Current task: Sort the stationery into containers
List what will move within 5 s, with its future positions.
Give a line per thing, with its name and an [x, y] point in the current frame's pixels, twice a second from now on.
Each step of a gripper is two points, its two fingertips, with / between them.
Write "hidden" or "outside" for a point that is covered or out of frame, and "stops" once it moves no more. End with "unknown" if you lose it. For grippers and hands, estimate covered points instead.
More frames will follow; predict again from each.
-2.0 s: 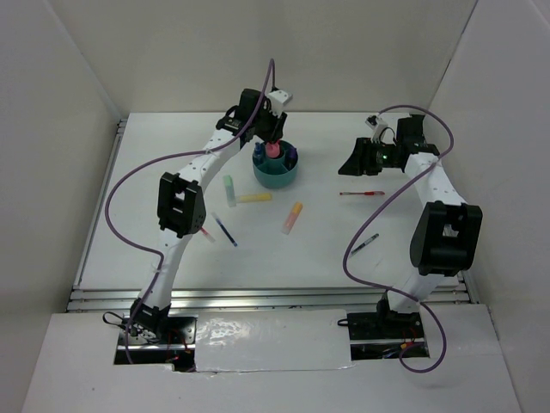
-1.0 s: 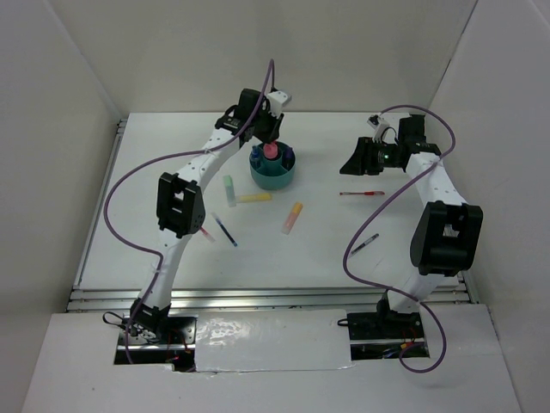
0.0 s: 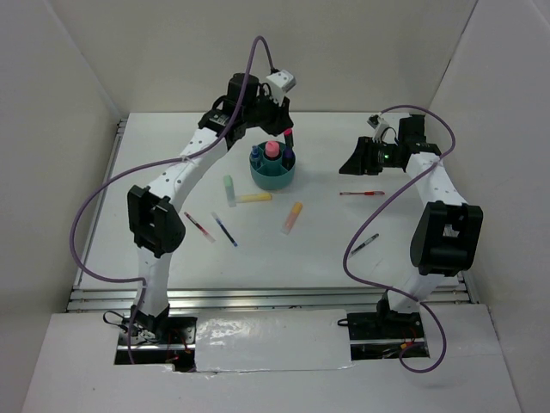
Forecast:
pink and black highlighter: [288, 137] [288, 145] [287, 154] stops
green highlighter: [229, 191] [229, 191] [229, 191] [229, 191] [229, 191] [229, 191] [229, 191] [229, 191] [229, 191] [226, 179] [224, 139]
robot's left gripper: [288, 121]/[292, 124] [289, 130]/[293, 133] [289, 138]/[293, 141] [290, 142]/[294, 145] [285, 145]/[295, 152] [207, 116]/[224, 118] [205, 180]/[225, 177] [213, 179]/[232, 175] [218, 184]/[233, 181] [223, 179]/[230, 178] [221, 116]/[228, 117]
robot's right gripper: [340, 171]/[348, 171] [340, 171]/[348, 171] [340, 171]/[348, 171] [340, 173]/[349, 173] [338, 174]/[351, 174] [341, 174]/[354, 174] [352, 176]/[369, 177] [357, 177]/[374, 180] stops

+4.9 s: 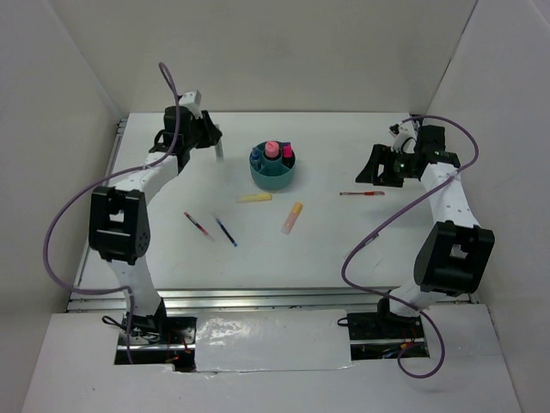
green highlighter: [218, 143] [255, 119] [265, 129] [268, 140] [276, 147] stops
orange highlighter: [292, 218] [292, 218] [292, 218] [292, 218] [292, 218] [292, 218] [292, 218] [292, 218] [292, 218] [281, 225] [263, 239]
robot's left gripper: [215, 134]/[222, 133] [254, 106]/[259, 109] [265, 115]/[269, 119] [265, 120]/[270, 126] [248, 115]/[257, 121] [210, 140]/[217, 148] [267, 203]/[280, 223] [291, 195]/[305, 209] [285, 205]/[298, 216] [285, 217]/[290, 222] [250, 237]/[259, 252]
robot's right gripper: [357, 180]/[373, 182] [357, 180]/[373, 183] [356, 181]/[372, 185] [356, 183]/[372, 186] [355, 183]/[371, 185] [348, 191]/[364, 192] [347, 194]/[363, 196] [352, 192]/[369, 193] stops

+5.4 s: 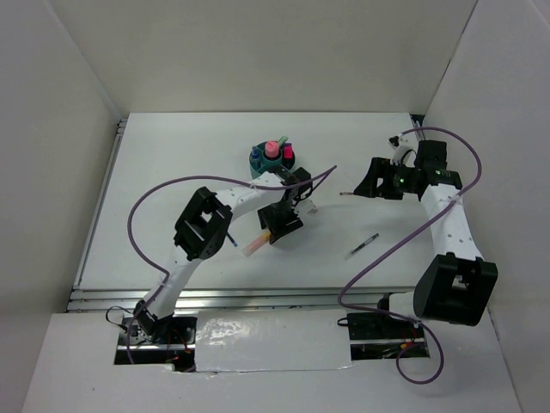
orange highlighter: [258, 244] [268, 233] [269, 207] [255, 151] [252, 123] [260, 127] [263, 133] [265, 142] [272, 146] stops
robot's left gripper: [263, 229]/[272, 243] [266, 233]/[269, 239] [284, 161]/[290, 167] [237, 94]/[245, 96] [251, 104]/[257, 106] [258, 114]/[263, 116] [262, 117]/[267, 120] [260, 119]/[269, 124] [235, 109]/[244, 116] [222, 194]/[229, 203] [231, 199]/[240, 211]

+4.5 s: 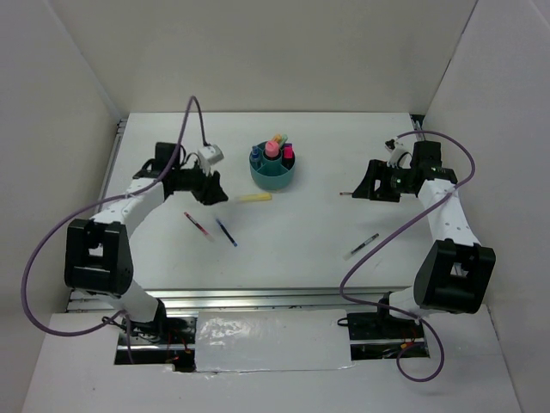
yellow highlighter: [253, 198] [253, 198] [253, 198] [257, 203] [262, 219] [247, 231] [241, 233] [237, 233] [236, 234] [276, 211] [251, 116]
blue pen: [224, 229] [224, 229] [224, 229] [224, 229] [224, 229] [220, 232] [217, 234] hidden hidden hidden [208, 236]
robot's left gripper: [221, 188]/[228, 197] [230, 200]/[238, 212] [241, 189]/[248, 200] [244, 204]/[246, 211] [249, 216]/[250, 223] [236, 224]/[236, 238] [264, 228]/[265, 243] [248, 229]/[250, 245] [243, 230]/[244, 240] [280, 210]/[282, 217] [243, 92]/[251, 98]

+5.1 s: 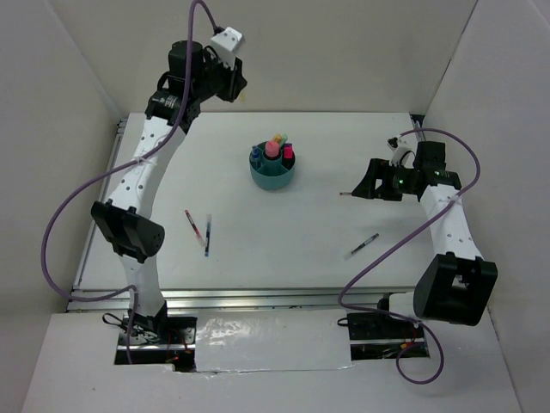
yellow highlighter: [241, 88] [247, 116] [255, 127] [261, 138] [263, 139] [263, 139] [264, 139] [264, 144] [262, 150] stops
robot's left gripper: [240, 77]/[247, 82] [243, 102]/[249, 105] [258, 117]/[263, 120] [260, 123]/[265, 127] [262, 124]/[267, 128] [263, 123]/[267, 127] [264, 119]/[269, 123] [263, 127]/[268, 130] [261, 142]/[268, 147] [245, 104]/[261, 115] [199, 181]/[219, 186]

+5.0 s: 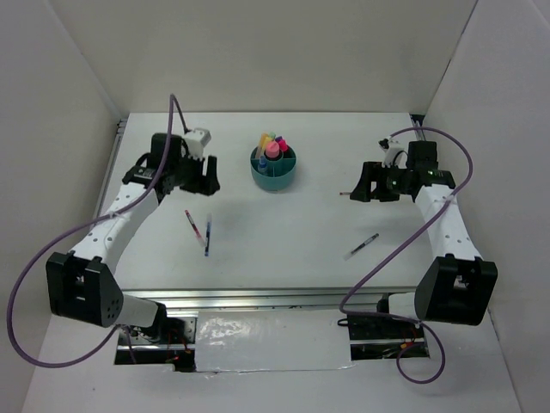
red pen with clear cap: [195, 228] [195, 228] [195, 228] [192, 230] [187, 228] [222, 207] [232, 219] [241, 231] [240, 235] [249, 216] [316, 127]
robot's left gripper: [199, 181]/[219, 186] [175, 221]/[192, 218] [181, 216]/[195, 212] [182, 221]/[189, 219] [182, 211]/[183, 210] [221, 195]/[222, 194] [235, 214]/[236, 213] [243, 221]/[243, 220] [243, 222]/[244, 220] [224, 202]/[236, 186] [178, 171]/[192, 165]
robot's right gripper: [351, 196]/[369, 196] [350, 197]/[368, 195] [350, 196]/[370, 195] [351, 196]/[370, 195] [349, 196]/[367, 193] [293, 197]/[305, 170] [249, 253]/[243, 225] [241, 251]/[234, 238] [233, 250]/[232, 249] [236, 243]/[235, 241] [318, 109]/[320, 107]

